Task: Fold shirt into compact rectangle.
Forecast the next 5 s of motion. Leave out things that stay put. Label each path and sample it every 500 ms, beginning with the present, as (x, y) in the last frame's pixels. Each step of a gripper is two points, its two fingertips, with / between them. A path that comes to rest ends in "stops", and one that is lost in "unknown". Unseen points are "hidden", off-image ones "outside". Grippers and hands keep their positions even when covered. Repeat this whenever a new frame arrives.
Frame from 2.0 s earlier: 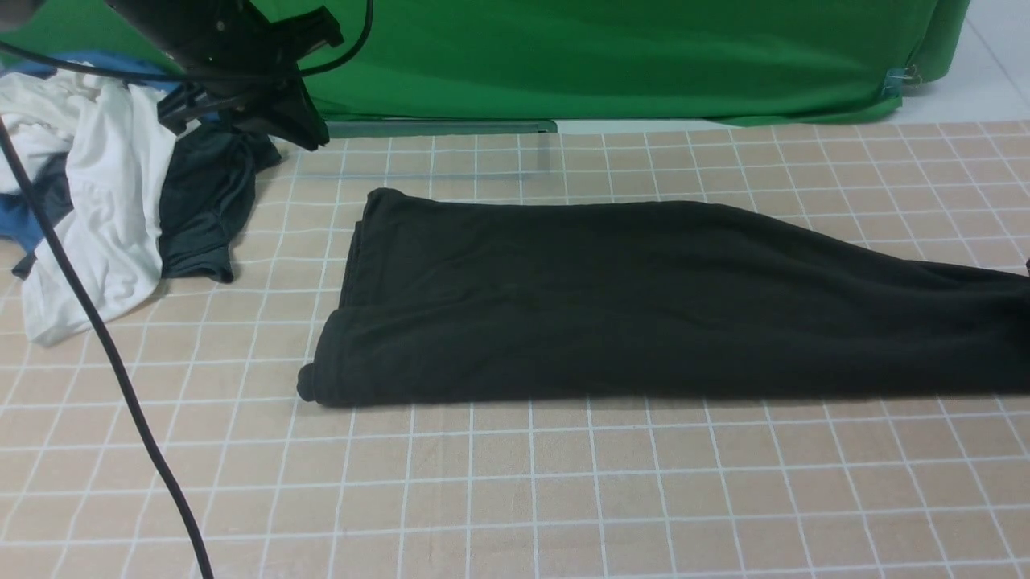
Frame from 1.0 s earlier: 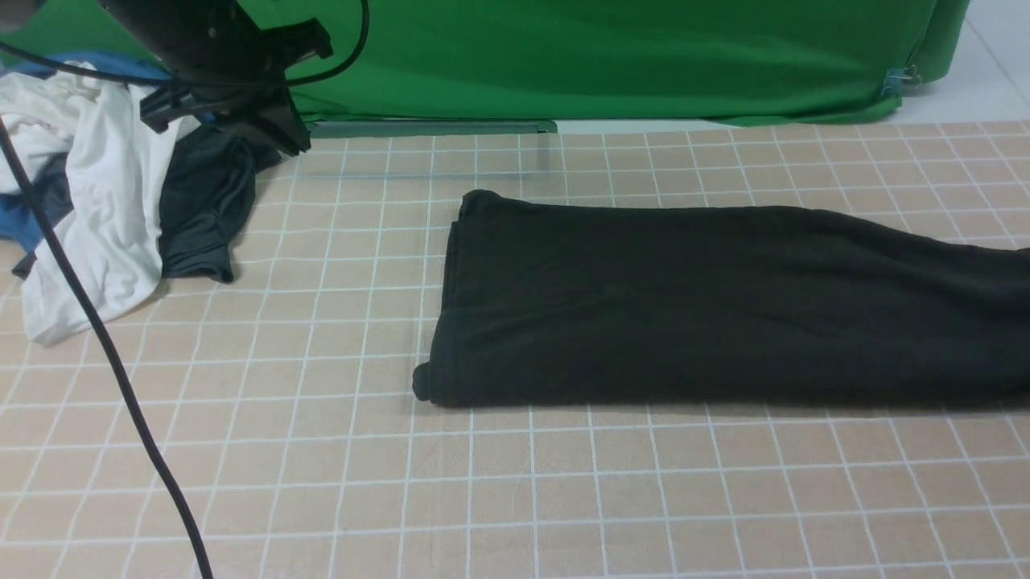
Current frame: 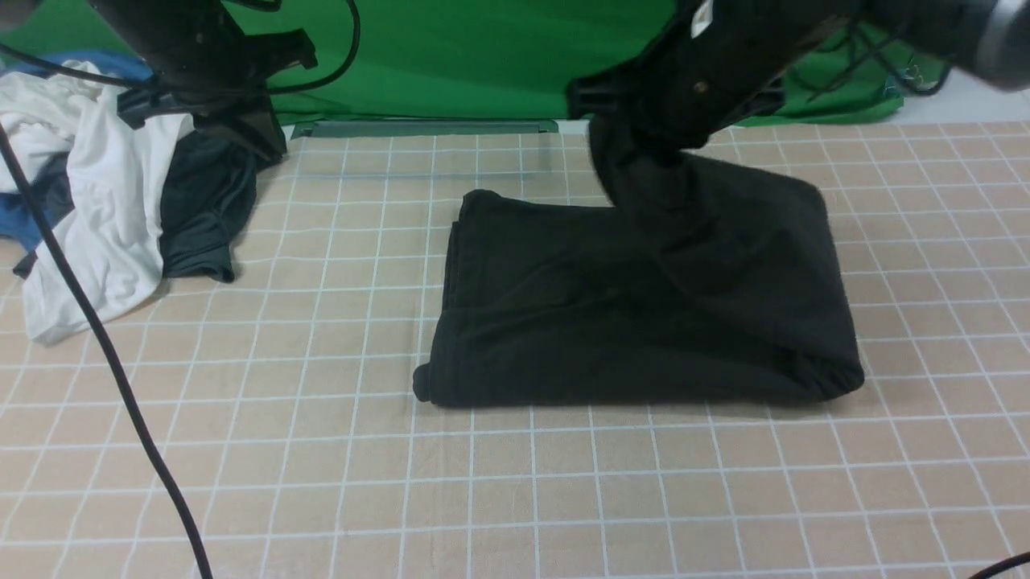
black shirt: (649, 291) (629, 302) (625, 304) (624, 304) (624, 304) (617, 310) (616, 311) (622, 317) (703, 368) stops
robot's left gripper: (302, 139)/(304, 139) (302, 139)/(304, 139) (302, 139)/(304, 139) (402, 126)/(404, 125) (576, 242)/(578, 241) (467, 335)/(469, 335) (384, 200)/(386, 200) (362, 192)/(366, 192) (363, 258)/(368, 257) (486, 408)/(535, 402) (523, 467)/(555, 460)
robot's right gripper: (616, 156)/(623, 157) (508, 223)/(514, 224) (449, 232)/(507, 237) (735, 136)/(738, 136) (771, 223)/(775, 222) (808, 256)/(811, 256) (786, 346)/(834, 343) (781, 404)/(792, 404) (892, 495)/(905, 492) stops

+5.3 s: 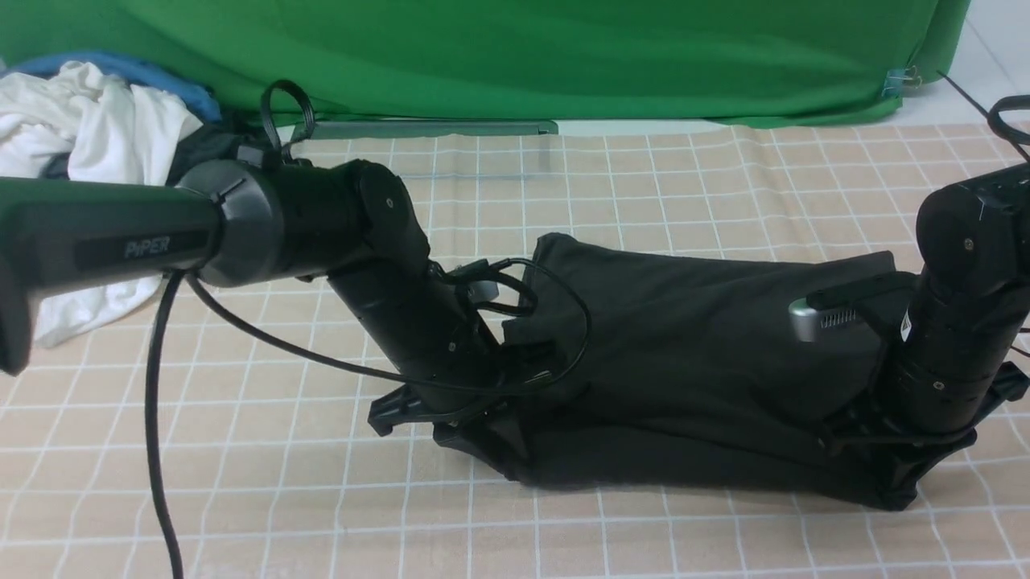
black shirt: (703, 368) (674, 402) (660, 398) (649, 398) stops
robot's left gripper: (532, 468)/(543, 466) (476, 555)/(488, 551) (458, 491)/(470, 488) (421, 482)/(465, 474) (403, 246)/(481, 230) (408, 159)/(410, 158) (404, 151)/(406, 150) (403, 150)/(405, 150) (393, 156)/(396, 156) (337, 143)/(340, 143) (156, 331)/(158, 331)
robot's right gripper: (889, 489)/(902, 486) (878, 494)/(891, 492) (880, 494)/(914, 489) (919, 375)/(964, 366) outside outside outside outside outside outside outside

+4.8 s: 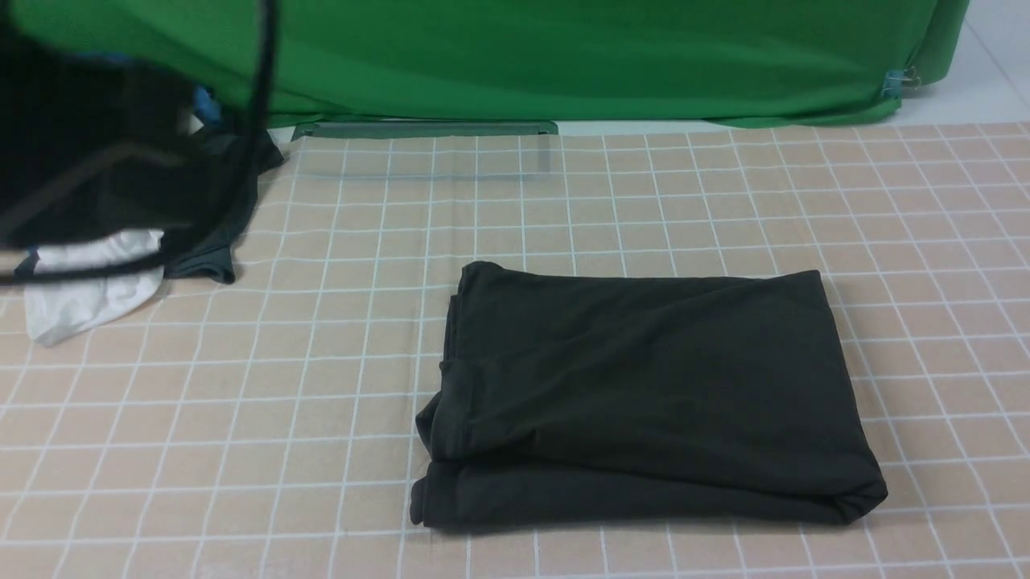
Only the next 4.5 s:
robot's left gripper: (217, 184)/(219, 184) (129, 377)/(130, 377) (114, 389)/(115, 389) (118, 426)/(120, 427) (64, 462)/(66, 462) (30, 492)/(32, 492) (39, 496)/(42, 495) (61, 497)/(64, 496) stops

